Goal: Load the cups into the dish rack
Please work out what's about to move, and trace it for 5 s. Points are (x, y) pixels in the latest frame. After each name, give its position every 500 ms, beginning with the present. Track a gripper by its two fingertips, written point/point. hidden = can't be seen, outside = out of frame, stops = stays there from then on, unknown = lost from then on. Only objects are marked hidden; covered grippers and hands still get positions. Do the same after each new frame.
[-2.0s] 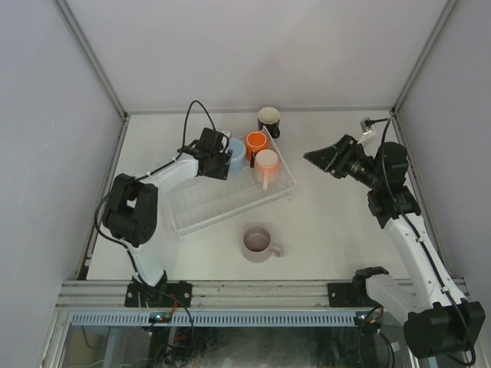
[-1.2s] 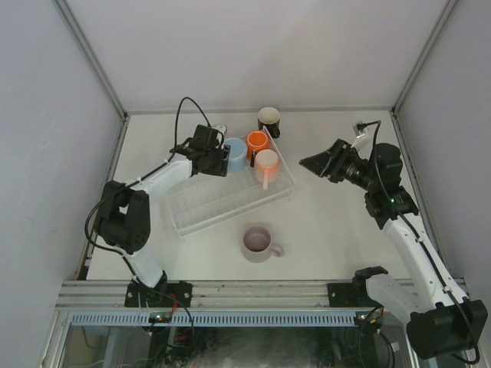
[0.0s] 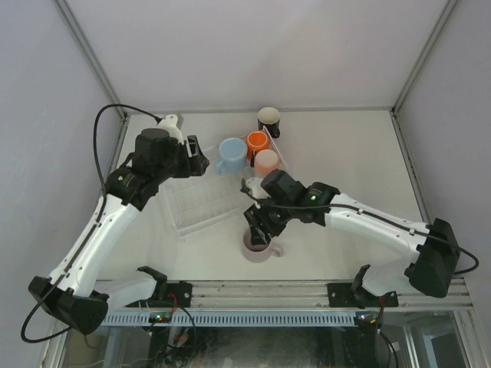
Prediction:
mauve mug: (259, 243) (259, 243) (259, 243) (259, 243) (260, 239) (284, 177) (285, 151) (283, 130) (274, 126) (263, 122) (255, 119)
robot's left gripper: (189, 163)/(208, 161) (180, 168)/(200, 166) (168, 171)/(189, 167) (167, 173)/(187, 168) (170, 172)/(191, 168) (196, 170)/(213, 170) (230, 161)/(239, 165) (253, 150)/(256, 153) (265, 151)/(266, 154) (270, 144)/(266, 144) (270, 140)/(265, 140)
robot's right gripper: (252, 243)/(260, 234) (249, 264)/(255, 250) (246, 262)/(251, 249) (247, 260)/(250, 253) (250, 250)/(250, 249) (270, 176)/(271, 176) (282, 127)/(282, 128) (280, 120)/(280, 120) (271, 116)/(271, 117) (259, 113)/(259, 113) (251, 114)/(251, 114)

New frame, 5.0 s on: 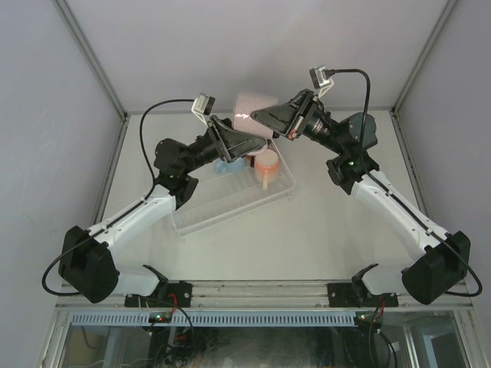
mauve mug: (255, 119) (257, 117) (259, 116) (258, 116) (255, 119) (253, 123) (251, 126) (248, 134) (244, 145) (238, 161) (238, 171)
robot's left gripper: (270, 140)/(265, 140) (269, 139)/(266, 139) (268, 139)/(266, 139) (269, 140)/(268, 140) (263, 144)/(264, 144) (260, 146)/(261, 146) (256, 149)/(257, 149) (252, 156)/(253, 156) (245, 164)/(247, 163) (237, 180)/(240, 180) (230, 191)/(233, 191)
robot's right gripper: (251, 114)/(251, 114) (255, 114)/(255, 114) (255, 113)/(255, 113) (255, 113)/(255, 113) (251, 118)/(251, 118) (248, 124)/(250, 124) (248, 128)/(251, 129) (252, 135)/(255, 136) (262, 143)/(266, 145) (274, 150)/(281, 153) (284, 154)/(293, 157)

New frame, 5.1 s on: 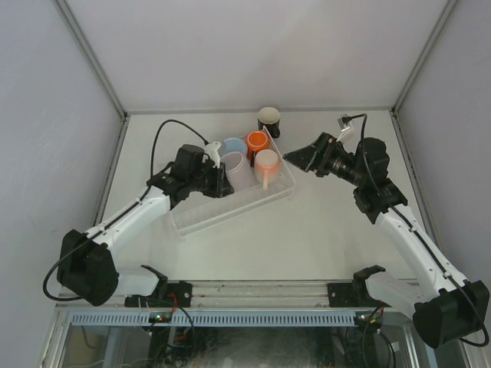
mauve mug: (238, 173) (243, 180) stops
robot's left gripper: (230, 190)/(234, 191) (233, 197)/(237, 198) (233, 197)/(237, 198) (237, 192)/(241, 193) (239, 195)/(242, 196) (237, 196)/(241, 197) (234, 197)/(244, 199) (231, 194)/(241, 196) (228, 194)/(238, 196) (220, 187)/(240, 190) (208, 169)/(230, 170)
robot's right gripper: (285, 155)/(295, 158) (291, 158)/(301, 161) (293, 159)/(302, 162) (294, 160)/(304, 162) (295, 161)/(304, 163) (295, 161)/(304, 164) (294, 161)/(303, 164) (293, 162)/(302, 164) (293, 163)/(302, 165) (286, 151)/(298, 155) (273, 121)/(288, 124)

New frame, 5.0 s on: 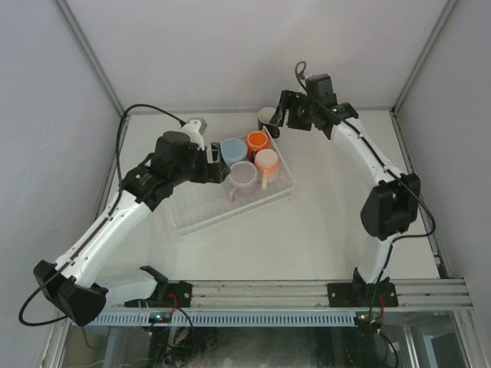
black mug with cream interior: (269, 122) (269, 122) (269, 122) (269, 122) (270, 123) (276, 115) (281, 106) (269, 110) (258, 106) stops
robot's left gripper: (207, 168)/(229, 169) (200, 164)/(223, 164) (193, 159)/(216, 157) (191, 159)/(214, 157) (188, 160)/(212, 158) (204, 145)/(225, 145) (230, 140)/(246, 142) (248, 138)/(260, 139) (257, 131)/(266, 133) (259, 127)/(265, 128) (258, 124)/(262, 124)
robot's right gripper: (273, 121)/(288, 124) (273, 118)/(288, 121) (272, 115)/(285, 118) (274, 118)/(285, 120) (279, 122)/(279, 122) (298, 123)/(298, 123) (299, 104)/(299, 105) (272, 112)/(272, 112) (264, 110)/(264, 110) (260, 113)/(260, 114) (258, 113)/(258, 114)

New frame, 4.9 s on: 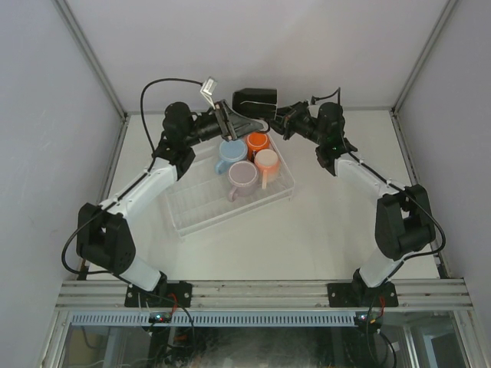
black mug with cream interior: (255, 106) (256, 104) (255, 107) (253, 109) (249, 112) (250, 119) (250, 120) (250, 121) (251, 122) (250, 124) (244, 128)
robot's left gripper: (258, 124)/(263, 125) (261, 125)/(261, 125) (259, 126)/(260, 125) (256, 126)/(257, 125) (255, 130)/(255, 129) (257, 140)/(257, 139) (256, 141)/(256, 139) (260, 146)/(260, 141) (261, 146)/(261, 142) (263, 147)/(262, 145) (256, 149)/(256, 148)
robot's right gripper: (258, 113)/(258, 114) (259, 112)/(259, 112) (259, 115)/(259, 118) (262, 118)/(262, 122) (262, 119)/(262, 124) (260, 116)/(261, 123) (259, 122)/(259, 123) (258, 127)/(258, 127) (259, 127)/(259, 128) (259, 128)/(259, 128) (253, 138)/(257, 141)

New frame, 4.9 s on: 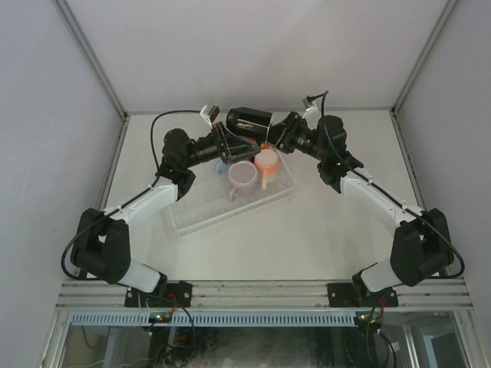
black mug with cream interior: (249, 127) (228, 138) (208, 162) (199, 167) (197, 169) (201, 167) stops
robot's left gripper: (259, 148)/(259, 146) (238, 160)/(239, 159) (206, 183)/(210, 183) (187, 187)/(191, 188) (190, 187)/(193, 188) (195, 182)/(199, 183) (197, 180)/(202, 182) (194, 177)/(206, 180) (189, 167)/(205, 170) (184, 140)/(204, 141) (171, 129)/(193, 129)
robot's right gripper: (255, 135)/(257, 136) (259, 151)/(264, 155) (277, 156)/(285, 160) (285, 155)/(292, 160) (291, 157)/(299, 161) (295, 156)/(302, 160) (295, 158)/(303, 163) (278, 159)/(289, 160) (280, 161)/(291, 160) (282, 169)/(291, 168) (286, 172)/(286, 172)

